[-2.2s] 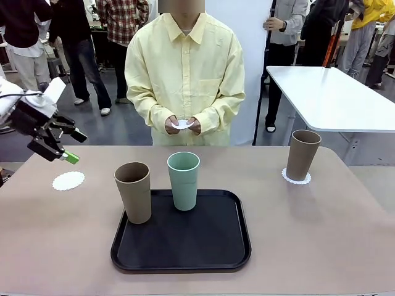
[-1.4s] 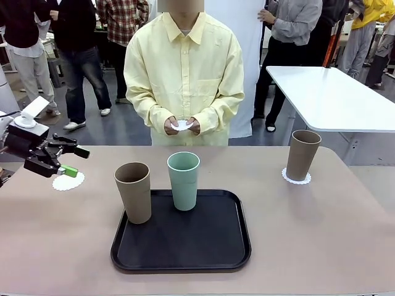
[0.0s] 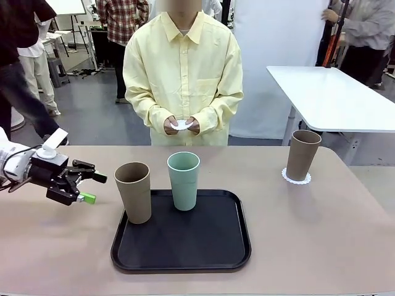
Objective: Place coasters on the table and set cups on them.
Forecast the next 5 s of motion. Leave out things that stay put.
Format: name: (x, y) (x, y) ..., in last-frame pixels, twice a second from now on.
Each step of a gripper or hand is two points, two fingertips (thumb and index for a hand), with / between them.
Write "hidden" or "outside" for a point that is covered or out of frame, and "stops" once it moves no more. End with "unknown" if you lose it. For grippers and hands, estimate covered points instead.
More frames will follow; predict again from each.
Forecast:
light brown cup: (134, 192) (134, 192) (134, 192) (134, 192) (134, 192) (135, 192) (136, 192) (135, 189) (134, 187) (119, 168) (104, 149)
robot's left gripper: (95, 201)/(106, 181) (106, 202)/(116, 183) (115, 202)/(125, 184) (121, 205)/(132, 186) (126, 209)/(137, 190) (131, 214)/(143, 193) (136, 216)/(148, 195) (146, 210)/(149, 204) (139, 211)/(148, 194) (108, 173)/(118, 159) (102, 166)/(112, 151)

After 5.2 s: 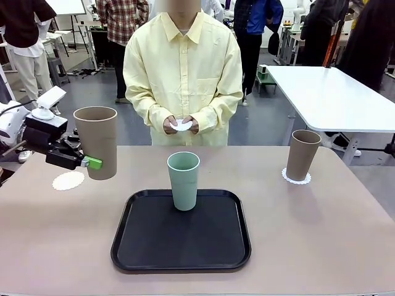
light brown cup: (98, 142) (72, 139) (47, 137) (43, 137) (44, 138) (48, 143) (52, 149) (56, 156) (58, 159) stops
robot's left gripper: (102, 166)/(111, 151) (68, 164)/(74, 151) (51, 156)/(54, 143) (53, 156)/(56, 143) (54, 156)/(57, 144) (58, 161)/(61, 149) (62, 169)/(66, 157) (66, 174)/(70, 161) (66, 176)/(71, 163) (67, 178)/(71, 165) (64, 182)/(70, 168)

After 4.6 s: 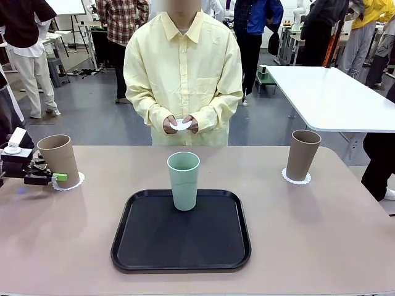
robot's left gripper: (66, 179)/(71, 165) (63, 185)/(69, 170) (51, 186)/(57, 172) (18, 180)/(26, 167) (13, 154)/(21, 140) (7, 147)/(13, 133) (6, 147)/(13, 133) (7, 147)/(13, 133) (13, 152)/(7, 142) (17, 162)/(0, 155) (0, 136)/outside

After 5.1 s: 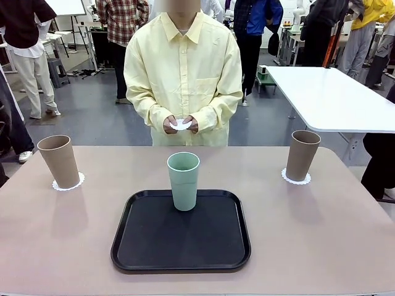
white paper coaster: (181, 125) (180, 125) (181, 123) (181, 122) (181, 137) hidden hidden hidden hidden hidden hidden
hand on the left: (177, 125)/(178, 129) (175, 125)/(177, 129) (174, 123)/(177, 127) (172, 121)/(177, 125) (171, 136)/(175, 140) (174, 156)/(174, 162) (177, 156)/(168, 165) (184, 132)/(185, 139) (184, 127)/(187, 134) (181, 129)/(186, 135) (183, 133)/(187, 138)
hand on the right: (183, 123)/(185, 128) (182, 123)/(185, 128) (183, 122)/(185, 127) (183, 120)/(185, 125) (183, 118)/(182, 122) (186, 117)/(184, 121) (185, 118)/(184, 122) (180, 121)/(176, 126) (177, 123)/(172, 128) (175, 125)/(170, 129) (178, 128)/(172, 133)

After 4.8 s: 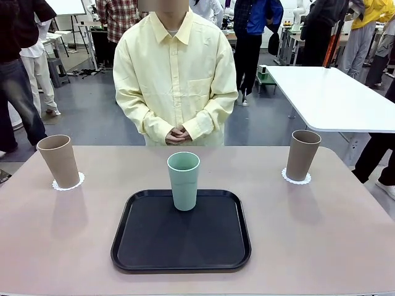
robot's left gripper: outside outside outside outside (40, 141)/(39, 131) (101, 166)/(97, 149) (108, 174)/(105, 157) (109, 174)/(107, 157) (142, 159)/(146, 138) (135, 167)/(146, 148) (143, 179)/(151, 160)

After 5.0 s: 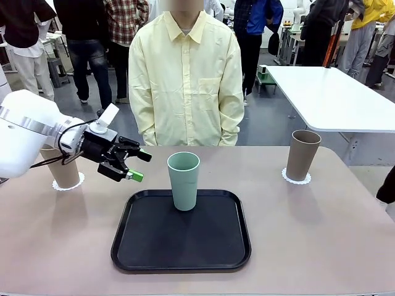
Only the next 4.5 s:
mint green cup: (183, 180) (183, 180) (183, 180) (183, 180) (183, 180) (183, 180) (184, 180) (185, 181) (186, 178) (188, 155)
robot's left gripper: (143, 179)/(151, 160) (143, 179)/(152, 160) (145, 184)/(153, 165) (160, 196)/(165, 176) (166, 196)/(170, 176) (175, 196)/(178, 177) (181, 198)/(184, 179) (191, 195)/(192, 189) (191, 196)/(193, 186) (191, 178)/(194, 163)

